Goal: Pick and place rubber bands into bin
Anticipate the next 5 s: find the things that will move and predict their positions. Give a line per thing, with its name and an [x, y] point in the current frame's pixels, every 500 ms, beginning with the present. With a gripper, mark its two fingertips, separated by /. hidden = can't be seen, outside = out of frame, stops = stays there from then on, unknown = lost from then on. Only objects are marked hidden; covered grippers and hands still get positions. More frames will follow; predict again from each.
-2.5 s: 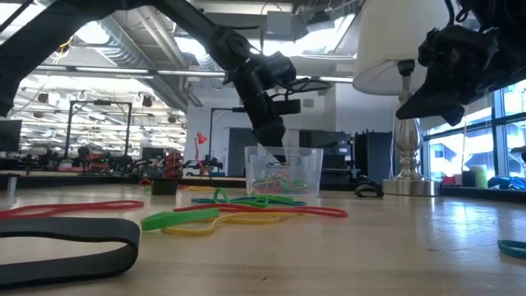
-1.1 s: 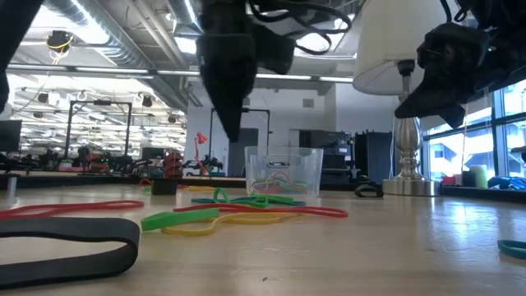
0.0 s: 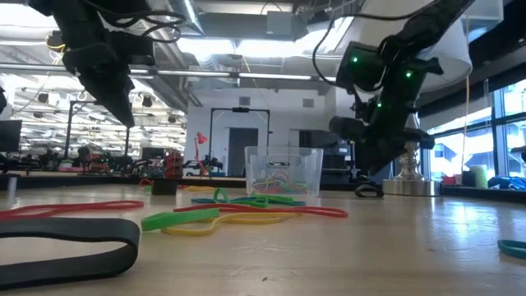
black rubber band: [369, 191] [369, 192] [364, 178] [340, 144] [294, 117] [276, 147] [281, 168] [281, 172] [282, 176] stops
robot's left gripper: [131, 128]/[131, 128] [139, 126]/[139, 126] [140, 126]/[140, 126] [141, 125]/[141, 125] [150, 121]/[150, 121] [148, 120]/[148, 120] [149, 121]/[149, 121] [150, 120]/[150, 120] [162, 110]/[162, 110] [168, 109]/[168, 109] [179, 149]/[180, 149]
robot's right gripper: [362, 175]/[369, 175] [360, 201]/[376, 201] [363, 183]/[364, 184] [341, 135]/[341, 135] [279, 101]/[279, 101] [280, 159]/[281, 159] [280, 164]/[291, 163] [312, 129]/[317, 129] [385, 118]/[386, 121] [427, 152]/[427, 155] [416, 147]/[417, 150]

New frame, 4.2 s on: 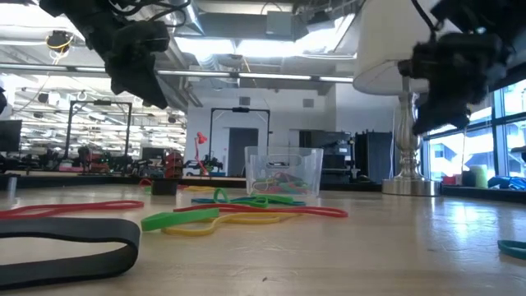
small teal rubber band: hidden hidden hidden hidden hidden [251, 114] [280, 140] [278, 164] [278, 174] stops
robot's left gripper: [165, 108]/[165, 108] [179, 115]/[179, 115] [175, 166]/[178, 166] [164, 188]/[166, 189] [172, 163]/[172, 163] [252, 110]/[252, 110] [284, 144]/[284, 144] [276, 154]/[279, 154] [264, 135]/[270, 135] [248, 96]/[248, 96] [167, 106]/[167, 106]
robot's right gripper: [413, 131]/[413, 135] [424, 150]/[424, 153] [412, 145]/[413, 148] [408, 144]/[410, 147] [405, 143]/[407, 145] [391, 127]/[392, 129] [388, 122]/[390, 125] [389, 123]/[390, 126] [390, 124]/[391, 127] [385, 117]/[386, 120] [340, 104]/[340, 104]

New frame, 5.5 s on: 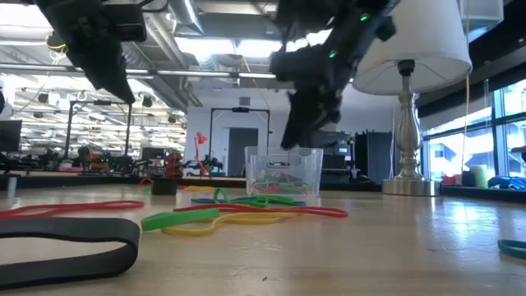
light green rubber band: [272, 198] [272, 198] [272, 197] [272, 186] [272, 153] [269, 139] [267, 124] [268, 122] [276, 161] [275, 170] [278, 160]
long teal rubber band: [248, 201] [248, 201] [248, 201] [248, 199] [250, 195] [257, 197] [264, 199] [270, 201] stops
robot's left gripper: [132, 103]/[132, 103] [122, 103]/[122, 103] [122, 103]/[122, 103] [119, 102]/[119, 102] [121, 102]/[121, 101] [121, 102]/[121, 101] [126, 98]/[126, 98] [135, 96]/[135, 96] [141, 96]/[141, 96] stops
robot's right gripper: [283, 149]/[283, 149] [266, 191]/[275, 192] [266, 194]/[275, 196] [280, 200]/[281, 200] [275, 148]/[275, 148] [274, 133]/[275, 134] [259, 115]/[259, 115] [271, 121]/[271, 121] [279, 166]/[279, 166] [278, 174]/[280, 174] [276, 151]/[283, 154]

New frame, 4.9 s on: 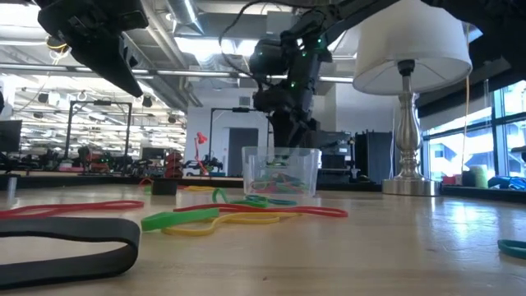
light green rubber band: [278, 161] [278, 156] [273, 172] [270, 181] stops
wide black rubber band: [164, 187] [164, 187] [164, 187] [164, 187] [164, 187] [164, 187] [194, 150] [249, 106] [265, 118] [269, 144] [272, 164]
robot's left gripper: [140, 96]/[140, 96] [140, 96]/[140, 96] [135, 96]/[135, 96] [136, 103]/[136, 103] [168, 145]/[166, 145] [163, 191]/[160, 194] [192, 166]/[192, 166] [261, 94]/[261, 94] [277, 145]/[277, 145] [266, 174]/[266, 174] [265, 174]/[268, 173]
robot's right gripper: [276, 157]/[283, 158] [274, 147]/[281, 149] [272, 138]/[273, 138] [305, 99]/[305, 99] [409, 111]/[409, 112] [427, 114]/[427, 115] [425, 112]/[425, 113] [418, 102]/[417, 103] [411, 105]/[411, 106] [403, 107]/[403, 108] [402, 107]/[402, 108]

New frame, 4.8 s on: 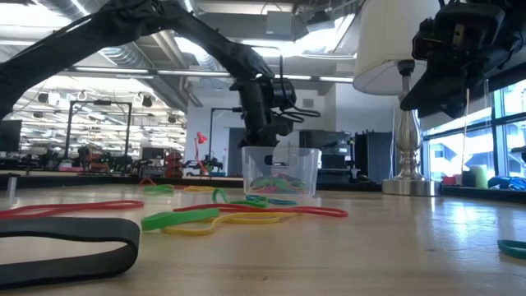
wide black rubber band: [271, 160] [273, 171] [274, 178] stops
robot's left gripper: [266, 174]/[268, 174] [264, 156]/[267, 156] [279, 103]/[279, 103] [257, 150]/[257, 150] [193, 132]/[193, 132] [131, 116]/[131, 116] [115, 117]/[115, 117] stops
robot's right gripper: [402, 107]/[402, 108] [402, 106]/[402, 107] [402, 107]/[402, 108] [404, 122]/[404, 123] [397, 154]/[397, 154] [428, 190]/[425, 190] outside outside outside outside [387, 117]/[386, 117]

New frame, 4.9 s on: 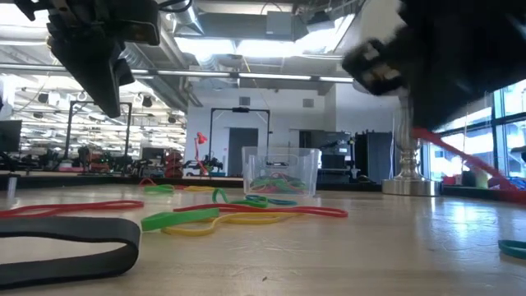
long red rubber band: [475, 165] [374, 144] [274, 123] [271, 124] [279, 157] [281, 176] [279, 181] stops
robot's left gripper: [115, 118]/[115, 118] [120, 118]/[120, 118] [148, 119]/[148, 119] [165, 129]/[165, 129] [166, 131]/[166, 131] [166, 131]/[166, 131] [165, 132]/[165, 132] [168, 133]/[168, 133] [168, 144]/[168, 147] [168, 148]/[167, 149] [165, 173]/[162, 174]
robot's right gripper: [428, 136]/[427, 136] [308, 121]/[308, 121] [274, 79]/[274, 79] [282, 79]/[282, 79] [281, 137]/[281, 137] [284, 155]/[287, 156] [285, 149]/[290, 151] [324, 100]/[326, 104] [369, 119]/[371, 122] stops

